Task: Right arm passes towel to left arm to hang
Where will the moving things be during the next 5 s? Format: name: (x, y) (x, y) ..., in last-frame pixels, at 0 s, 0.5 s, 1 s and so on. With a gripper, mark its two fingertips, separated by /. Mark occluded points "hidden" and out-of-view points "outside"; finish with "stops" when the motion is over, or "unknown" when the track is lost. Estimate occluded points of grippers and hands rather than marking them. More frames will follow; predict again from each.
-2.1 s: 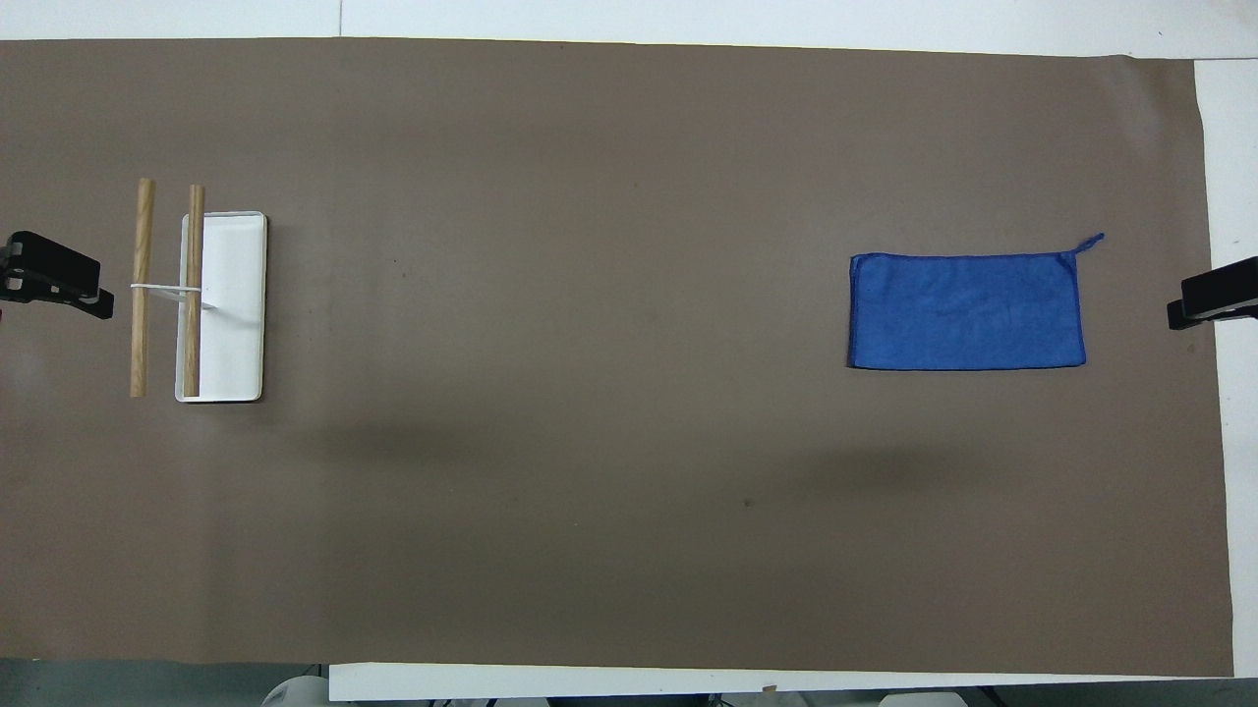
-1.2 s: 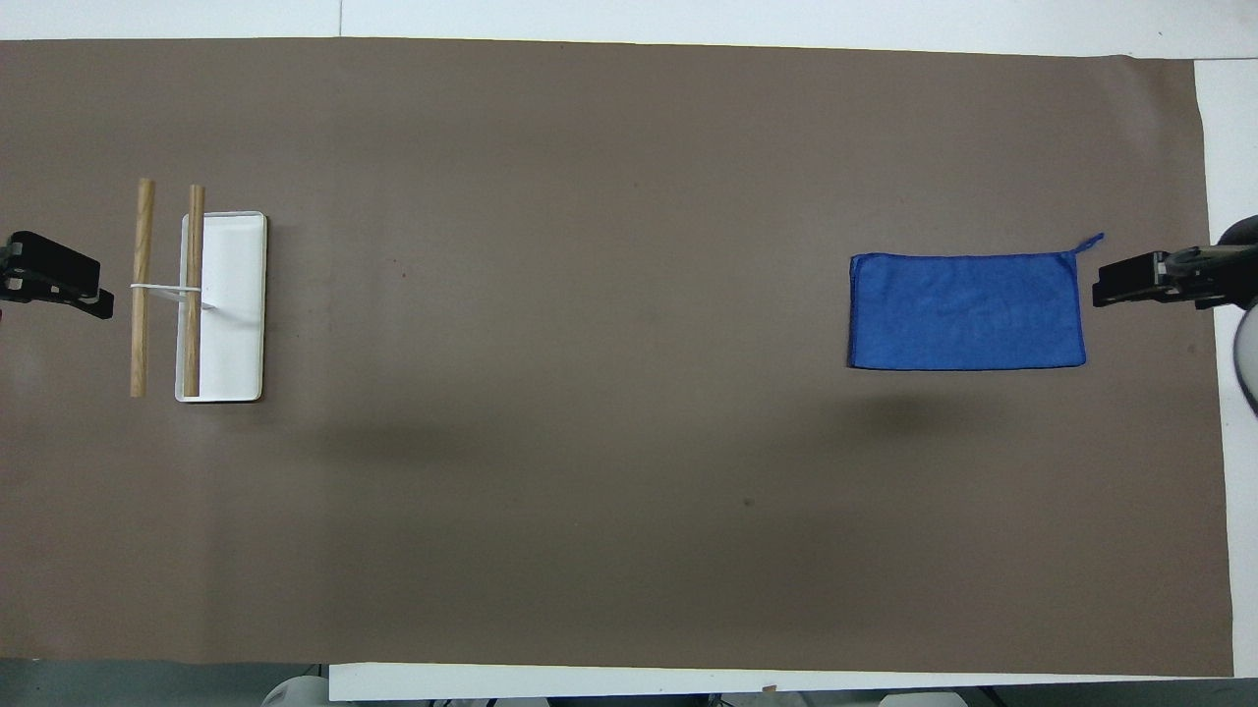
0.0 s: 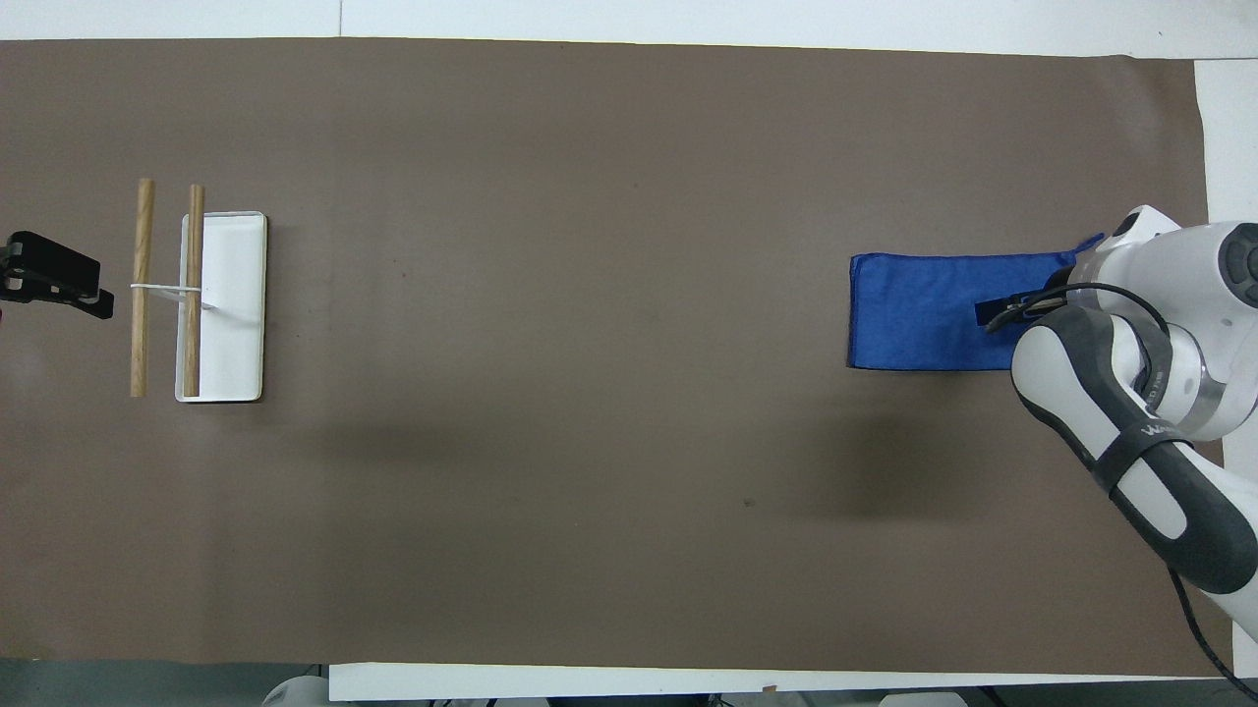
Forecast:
blue towel: (967, 310) (967, 310) (969, 310) (925, 307) (825, 322) (641, 345) (447, 339) (337, 324) (307, 317) stops
robot's left gripper: (103, 308)/outside (103, 308)/outside (103, 308)/outside (103, 308)/outside (99, 306)/outside (202, 272)/(147, 348) (268, 271)/(264, 363) (296, 284)/(302, 374) (313, 295)/(320, 354) (316, 317)/(316, 319) (313, 311)/(313, 313)
robot's right gripper: (1049, 304)/(982, 314) (1037, 307)/(977, 317) (1008, 308)/(1000, 310) (968, 306)/(963, 305) (845, 304)/(840, 302) (656, 327)/(652, 323) (474, 318)/(471, 312) (356, 296)/(354, 289) (332, 293)/(330, 286) stops

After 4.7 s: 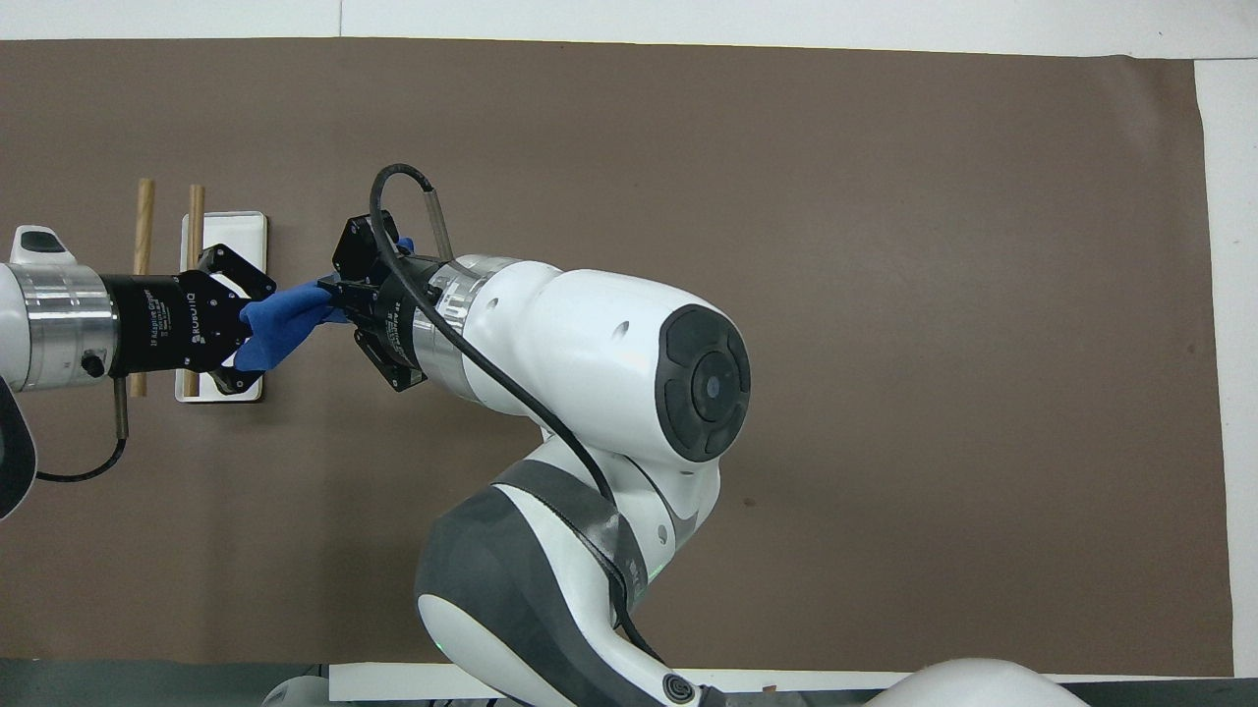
blue towel: (305, 316) (306, 312) (306, 302) (312, 284) (310, 277) (248, 278) (205, 271) (193, 243) (180, 228) (164, 222) (155, 231)
robot's left gripper: (314, 314)/(314, 316) (313, 311)/(313, 313) (311, 308)/(312, 310) (284, 258)/(285, 260) (263, 264)/(263, 265) (205, 239)/(204, 241) (141, 224)/(140, 225) (125, 190)/(125, 191) (102, 164)/(102, 166) (34, 175)/(34, 177) (31, 210)/(31, 212)
robot's right gripper: (332, 293)/(330, 286) (333, 292)/(331, 285) (345, 316)/(327, 256) (413, 327)/(357, 248) (676, 273)/(596, 246) (960, 258)/(862, 247) (1167, 278)/(1058, 274) outside/(1153, 293) stops

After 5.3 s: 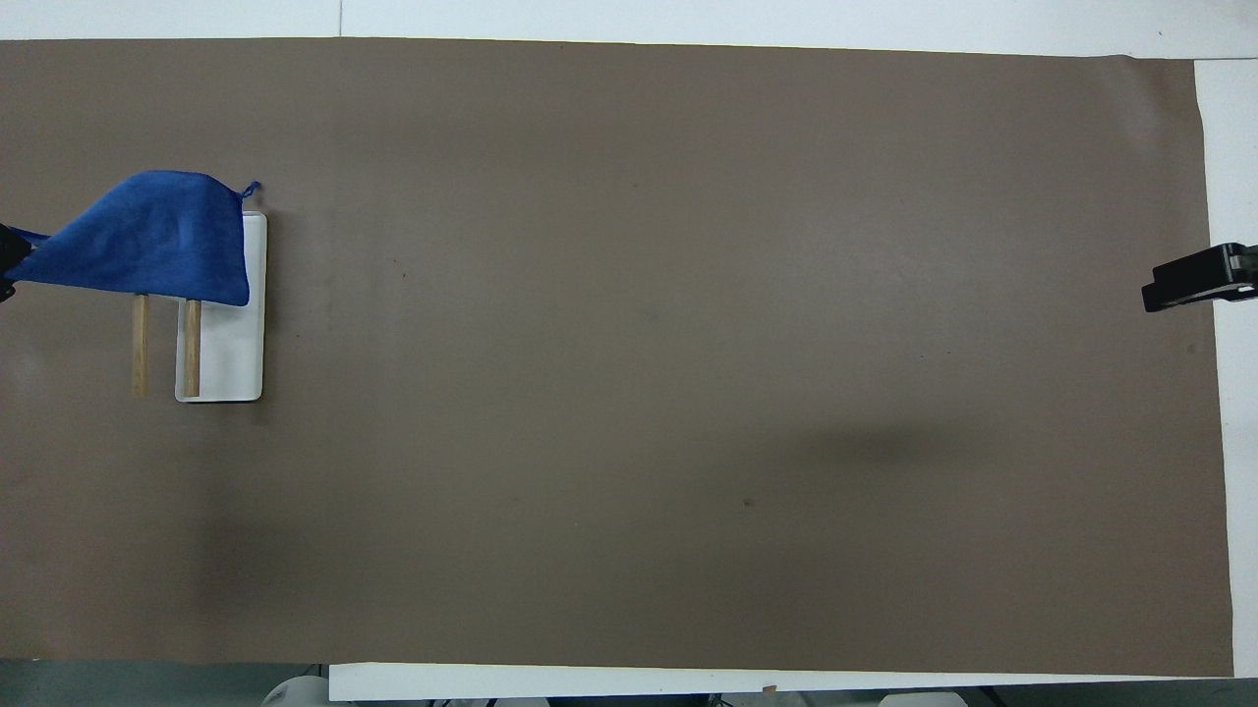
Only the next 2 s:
blue towel: (157, 240) (172, 247) (191, 251) stops
robot's left gripper: (46, 249)/(46, 250) (68, 275)/(65, 278) (50, 263)/(6, 296) outside (63, 319)/outside

